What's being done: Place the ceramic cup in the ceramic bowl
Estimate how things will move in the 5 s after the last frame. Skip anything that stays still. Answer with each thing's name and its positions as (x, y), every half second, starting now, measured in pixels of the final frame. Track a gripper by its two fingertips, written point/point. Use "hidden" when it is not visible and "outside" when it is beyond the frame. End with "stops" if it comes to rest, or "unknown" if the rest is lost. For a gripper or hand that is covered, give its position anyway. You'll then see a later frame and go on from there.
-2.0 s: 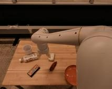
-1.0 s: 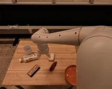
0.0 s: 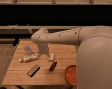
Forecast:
translucent white cup: (28, 49) (28, 49) (28, 49) (28, 49) (28, 49) (28, 49) (28, 50) (27, 49) (27, 50) (31, 49) (34, 49)
robot's right gripper: (40, 58)/(51, 57) (39, 58)/(50, 57) (32, 53)/(43, 51) (25, 49)/(35, 46) (24, 48)/(34, 45) (24, 49)/(33, 46) (26, 48)/(35, 46) (27, 49)/(36, 47) (29, 50)/(33, 49) (32, 48)/(33, 48) (37, 47)/(38, 47)

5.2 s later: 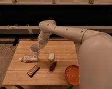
translucent white cup: (36, 49) (45, 52) (55, 56) (62, 58) (68, 61) (72, 63) (74, 64) (76, 67) (79, 70) (81, 70) (81, 70)
robot's right gripper: (41, 48)/(41, 48) (51, 52)/(51, 52) (60, 56)/(61, 56) (69, 59)/(70, 59) (75, 62)/(75, 62) (77, 64)/(78, 64) (74, 64)/(82, 68) (75, 64)/(84, 69) (75, 64)/(85, 68) (74, 62)/(84, 66) (68, 58)/(78, 61)

